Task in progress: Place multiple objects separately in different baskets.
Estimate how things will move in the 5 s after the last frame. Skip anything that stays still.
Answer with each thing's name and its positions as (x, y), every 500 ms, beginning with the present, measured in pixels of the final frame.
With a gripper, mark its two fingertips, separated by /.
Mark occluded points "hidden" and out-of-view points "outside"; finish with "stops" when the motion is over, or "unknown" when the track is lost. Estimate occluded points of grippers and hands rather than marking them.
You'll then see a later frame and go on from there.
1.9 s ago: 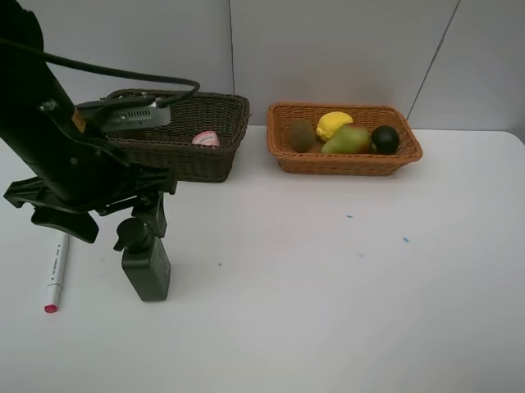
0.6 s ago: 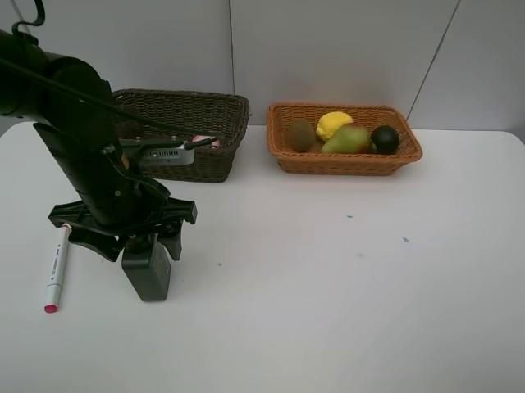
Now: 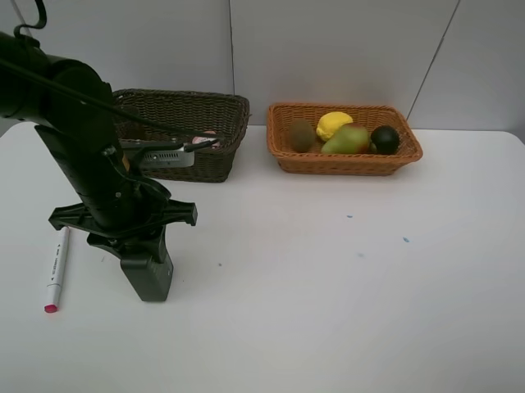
dark green bottle: (144, 261) (144, 253) (130, 144) (120, 84) (147, 76) (176, 92) (169, 115) (169, 125) stops
black robot gripper: (123, 261)/(161, 262) (121, 253)/(160, 253) (103, 139)/(146, 141) (95, 77)/(136, 80) (128, 70)/(162, 72) (161, 89)/(189, 89) (155, 110)/(180, 110) (157, 124)/(180, 125) (157, 126)/(181, 127) (154, 129)/(195, 126) (151, 123)/(196, 119)

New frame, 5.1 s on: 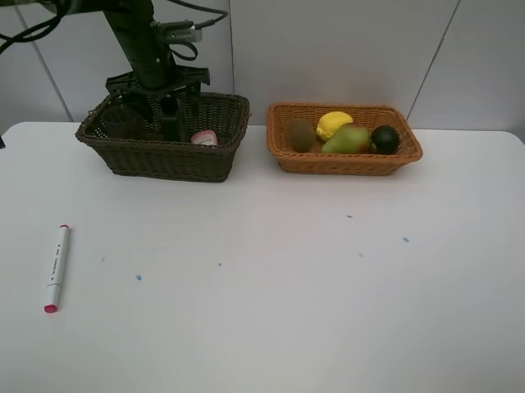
black robot gripper: (151, 122)/(196, 118) (128, 77)/(183, 70) (109, 59)/(174, 50) (28, 147)/(108, 142) (6, 214)/(76, 209) (0, 257)/(57, 249) (0, 264)/(45, 254) (4, 282)/(69, 267) (21, 283)/(84, 267) (28, 284)/(89, 269) (45, 281)/(72, 275)

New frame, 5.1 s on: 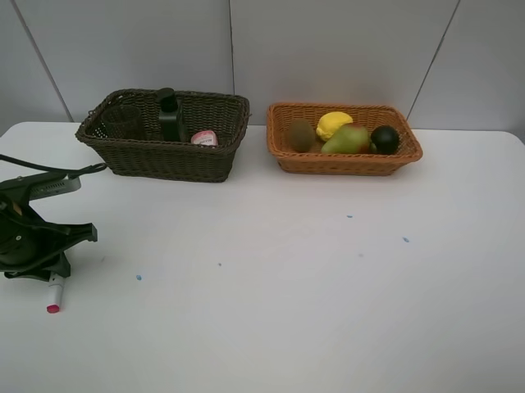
white marker with red ends: (58, 269) (51, 258) (41, 194) (59, 112) (112, 60) (166, 86) (186, 100) (194, 109) (200, 117) (202, 125) (205, 132)
black robot gripper: (48, 280)/(68, 276) (40, 269)/(61, 265) (29, 205)/(52, 200) (49, 124)/(70, 121) (103, 69)/(122, 67) (158, 87)/(174, 89) (178, 100)/(193, 104) (185, 110)/(199, 114) (189, 114)/(208, 119) (191, 114)/(218, 118) (192, 113)/(228, 118)

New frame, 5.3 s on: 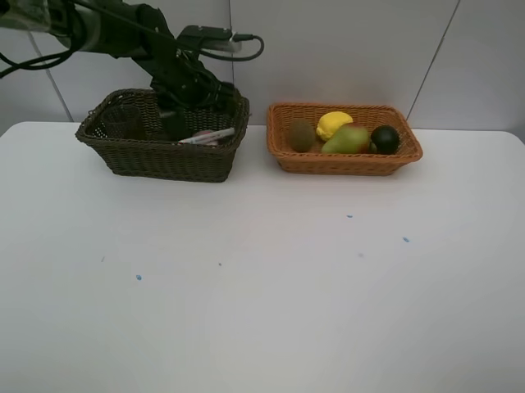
white marker with red ends: (206, 137) (199, 140) (194, 142) stops
black robot gripper: (193, 113)/(234, 117) (193, 104)/(235, 108) (187, 86)/(231, 91) (161, 40)/(209, 50) outside outside outside outside outside outside outside

